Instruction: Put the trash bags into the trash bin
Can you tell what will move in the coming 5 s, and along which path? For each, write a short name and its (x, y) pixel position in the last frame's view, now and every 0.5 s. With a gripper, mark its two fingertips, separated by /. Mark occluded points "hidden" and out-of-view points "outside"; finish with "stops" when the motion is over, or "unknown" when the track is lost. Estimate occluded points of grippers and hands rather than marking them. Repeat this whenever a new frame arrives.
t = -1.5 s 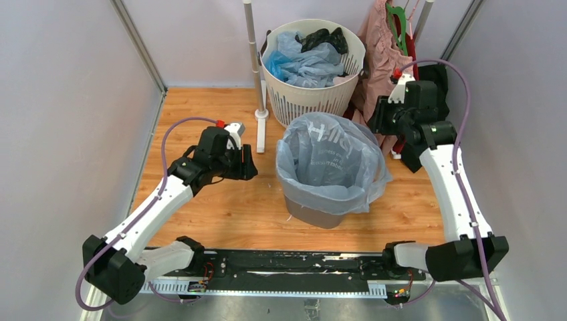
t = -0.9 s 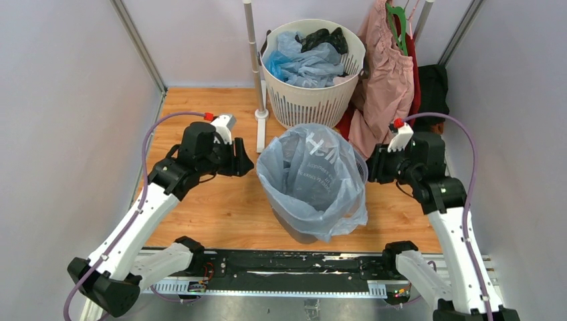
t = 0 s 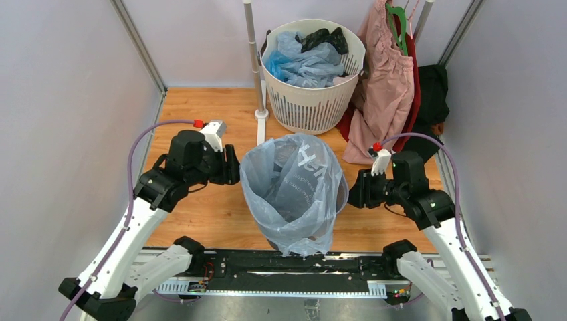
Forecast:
translucent blue trash bag: (293, 192) (296, 190) (298, 189) (301, 187) (301, 187) (301, 187) (301, 187) (301, 181) (302, 164) (303, 148) (303, 146)
grey mesh trash bin: (297, 193) (299, 192) (300, 190) (302, 188) (302, 188) (302, 188) (302, 188) (302, 183) (303, 167) (303, 154) (303, 153)
robot's left gripper: (235, 170)/(247, 172) (234, 181)/(245, 182) (245, 176)/(255, 176) (257, 159)/(267, 160) (249, 157)/(260, 158) (242, 161)/(253, 162) (240, 188)/(248, 189) (252, 203)/(259, 203) (262, 196)/(269, 195) (261, 183)/(269, 183) (249, 158)/(259, 160)
robot's right gripper: (343, 198)/(349, 197) (348, 199)/(361, 198) (346, 199)/(358, 198) (362, 182)/(377, 181) (355, 179)/(369, 180) (356, 181)/(366, 185) (352, 223)/(365, 228) (331, 223)/(340, 230) (323, 208)/(331, 215) (336, 190)/(351, 194) (357, 149)/(373, 148)

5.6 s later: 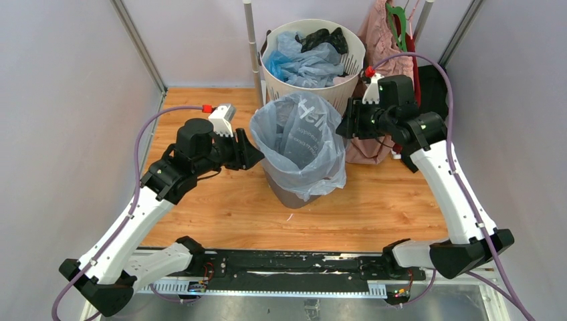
translucent blue trash bag: (299, 145) (299, 145) (299, 145) (300, 144) (301, 143) (307, 142) (312, 143) (309, 145) stops
robot's left gripper: (254, 153)/(264, 155) (254, 152)/(264, 153) (255, 148)/(265, 149) (260, 144)/(270, 145) (261, 143)/(270, 144) (261, 143)/(270, 144) (261, 143)/(271, 144) (261, 143)/(271, 144) (260, 143)/(271, 144) (245, 142)/(264, 146) (234, 152)/(258, 158)
robot's right gripper: (337, 131)/(349, 130) (338, 123)/(350, 122) (336, 127)/(347, 127) (334, 132)/(344, 132) (337, 135)/(337, 135) (357, 133)/(357, 133) (370, 154)/(370, 154) (357, 152)/(357, 152) (354, 155)/(365, 157) (366, 139)/(384, 140) (355, 162)/(374, 159)

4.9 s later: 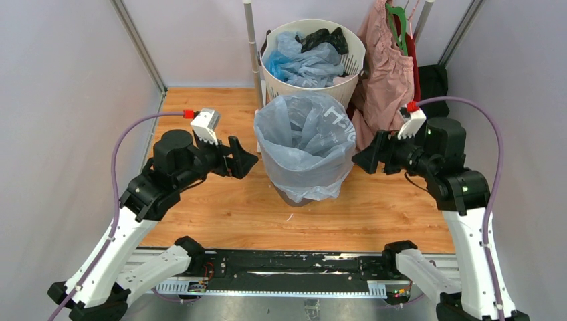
robot's left gripper: (234, 150)/(258, 157) (239, 165)/(263, 169) (240, 164)/(264, 167) (241, 167)/(264, 170) (242, 157)/(264, 160) (233, 143)/(256, 146) (239, 133)/(264, 135) (233, 118)/(261, 120) (226, 128)/(254, 130) (226, 127)/(253, 130) (226, 132)/(253, 135)
robot's right gripper: (353, 157)/(372, 155) (362, 172)/(383, 173) (359, 161)/(380, 167) (365, 144)/(387, 144) (370, 103)/(393, 108) (358, 140)/(381, 148) (352, 123)/(370, 133) (342, 109)/(352, 121) (350, 122)/(368, 134) (343, 134)/(365, 145) (336, 137)/(360, 147)

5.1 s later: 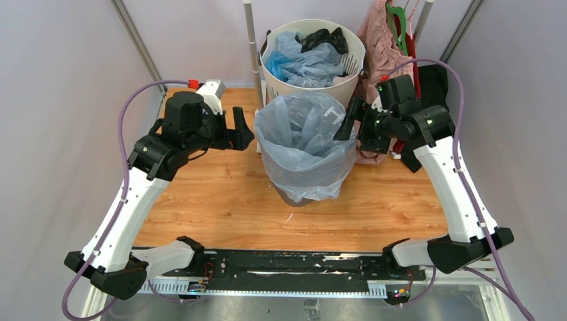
translucent blue trash bag: (305, 145) (305, 145) (298, 150) (304, 177) (307, 178) stops
grey mesh trash bin: (305, 151) (305, 151) (297, 155) (301, 180) (303, 183) (303, 183) (303, 183) (303, 183) (303, 183) (305, 184) (309, 183)
robot's left gripper: (226, 132)/(253, 135) (225, 134)/(252, 138) (223, 135)/(250, 139) (215, 127)/(243, 131) (215, 154)/(242, 159) (220, 163)/(246, 165) (228, 169)/(252, 170) (224, 171)/(248, 172) stops
robot's right gripper: (335, 138)/(359, 148) (324, 149)/(348, 155) (334, 149)/(338, 150) (341, 153)/(342, 153) (337, 149)/(356, 145) (330, 152)/(349, 147) (276, 187)/(292, 175) (265, 191)/(277, 182) (265, 202)/(267, 200) (271, 208)/(271, 208) (289, 210)/(289, 210)

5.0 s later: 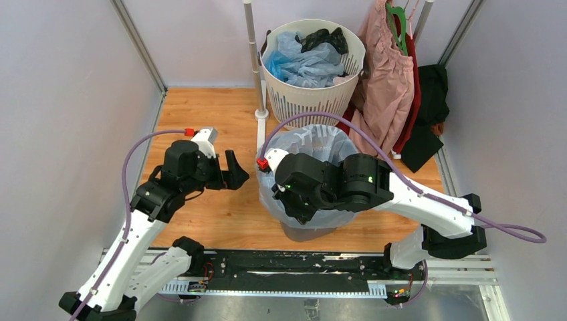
translucent blue trash bag: (309, 177) (313, 175) (313, 175) (313, 175) (313, 174) (314, 172) (317, 171) stops
grey mesh trash bin: (309, 184) (313, 181) (313, 181) (313, 181) (313, 181) (317, 179) stops
robot's left gripper: (224, 173)/(248, 175) (237, 188)/(257, 186) (248, 174)/(263, 174) (254, 169)/(266, 170) (259, 175)/(264, 175) (263, 194)/(264, 194) (264, 201)/(265, 201) (266, 208)/(267, 208) (268, 209)/(273, 209) (271, 204)/(278, 203) (275, 200)/(281, 200)
robot's right gripper: (289, 211)/(289, 211) (289, 211)/(291, 209) (289, 212)/(291, 210) (290, 212)/(292, 210) (291, 212)/(293, 209) (299, 207)/(302, 203) (321, 205)/(321, 205) (323, 207)/(324, 206) (316, 206)/(328, 196) (338, 176)/(338, 176) (338, 181)/(338, 181)

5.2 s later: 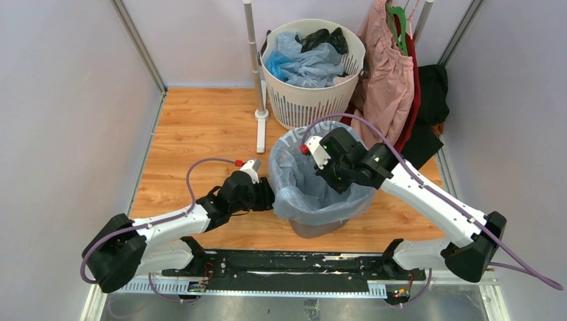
robot's right gripper: (332, 184)/(332, 184) (325, 198)/(325, 198) (328, 205)/(328, 205) (325, 208)/(325, 208) (325, 212)/(325, 212) (328, 214)/(328, 214) (329, 211)/(329, 211) (331, 220)/(331, 220) (329, 223)/(329, 223) (332, 222)/(335, 221) (344, 214)/(345, 213)

